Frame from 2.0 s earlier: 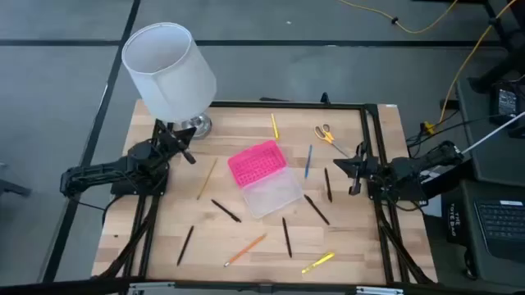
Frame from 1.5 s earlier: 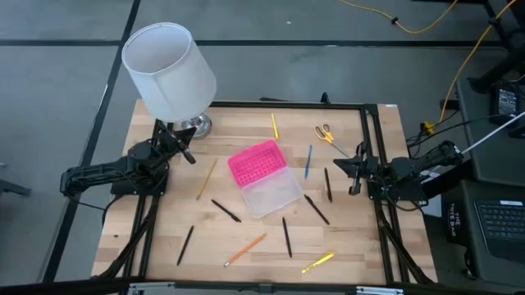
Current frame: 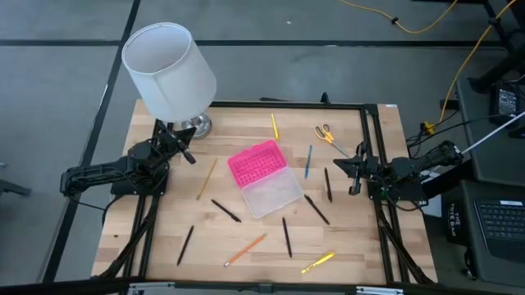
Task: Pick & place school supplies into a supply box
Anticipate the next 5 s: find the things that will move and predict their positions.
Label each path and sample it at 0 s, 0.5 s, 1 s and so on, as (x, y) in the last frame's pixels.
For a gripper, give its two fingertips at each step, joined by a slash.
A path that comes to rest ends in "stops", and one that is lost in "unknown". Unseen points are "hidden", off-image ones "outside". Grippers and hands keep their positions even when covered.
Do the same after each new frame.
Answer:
robot's left gripper: (196, 128)/(196, 129) (196, 128)/(196, 129) (196, 128)/(196, 129) (196, 128)/(196, 129) (196, 128)/(196, 129) (196, 128)/(196, 129) (196, 129)/(197, 129) (207, 151)/(207, 151) (207, 151)/(207, 152) (211, 147)/(211, 147) (222, 144)/(222, 144)

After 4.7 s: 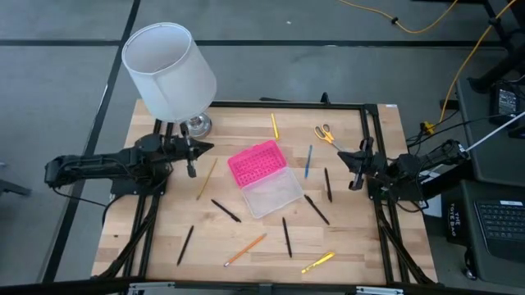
robot's left gripper: (215, 146)/(215, 146) (225, 143)/(225, 143) stops
robot's right gripper: (338, 153)/(338, 153) (331, 153)/(331, 152) (321, 158)/(321, 158) (312, 165)/(312, 165) (313, 176)/(313, 175) (330, 182)/(330, 181) stops

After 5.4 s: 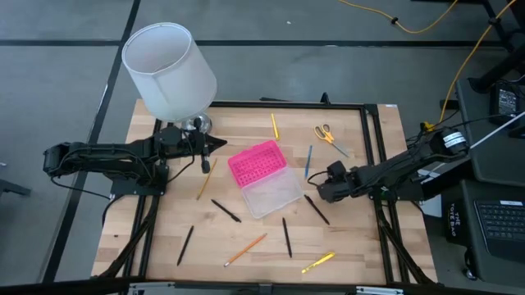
black pen: hidden hidden hidden (325, 184) (323, 177) (316, 176) (304, 183) (293, 191) (290, 191) (282, 183) (276, 183)
robot's left gripper: (227, 142)/(227, 142) (227, 142)/(227, 142) (227, 142)/(227, 142) (227, 142)/(227, 142) (228, 149)/(228, 149) (229, 162)/(229, 162) (228, 170)/(228, 171) stops
robot's right gripper: (326, 182)/(332, 179) (327, 183)/(332, 180) (330, 182)/(331, 182) (325, 183)/(326, 183) (321, 173)/(322, 172) (311, 175)/(311, 174) (296, 187)/(296, 186) (286, 193)/(286, 191) (285, 193)/(285, 191) (278, 183)/(278, 182) (273, 186)/(272, 185)

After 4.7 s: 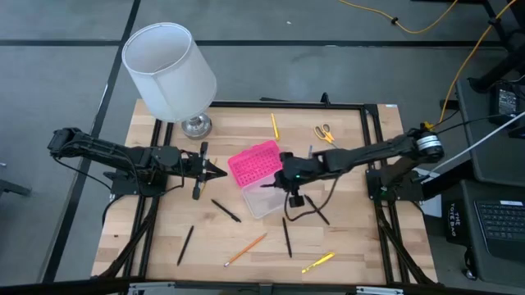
robot's right gripper: (275, 186)/(274, 185) (273, 184)/(272, 183) (271, 186)/(270, 185) (269, 187)/(269, 184) (267, 185)/(267, 181) (285, 191)/(284, 186) (303, 196)/(304, 192) (314, 201)/(316, 198) (317, 205)/(319, 202) stops

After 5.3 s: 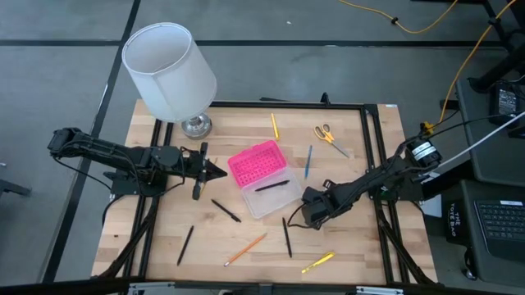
black pen: hidden hidden hidden (319, 204) (314, 202) (309, 200) (307, 197) (306, 195) (299, 193) (287, 191) (277, 190)
robot's right gripper: (314, 206)/(315, 202) (314, 204)/(315, 203) (317, 201)/(317, 200) (320, 198)/(321, 197) (309, 201)/(309, 199) (300, 199)/(300, 198) (297, 195)/(297, 193) (296, 195)/(296, 193) (292, 190)/(292, 189) (285, 193)/(285, 192) (269, 192)/(269, 190)

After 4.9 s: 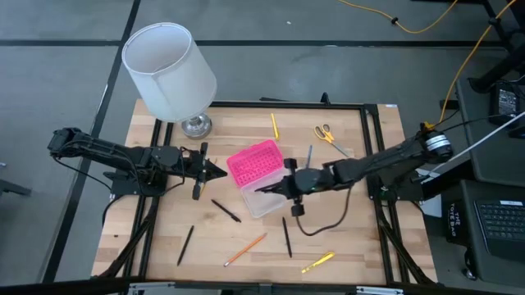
black pen: (278, 190) (273, 191) (274, 192) (272, 196) (273, 202) stops
robot's right gripper: (272, 191)/(272, 190) (270, 191)/(269, 189) (270, 194)/(270, 192) (271, 195)/(271, 191) (277, 191)/(276, 187) (282, 173)/(282, 169) (300, 146)/(301, 144) (310, 131)/(311, 128) (319, 130)/(323, 126) (320, 126)/(327, 120) (322, 126)/(329, 119)

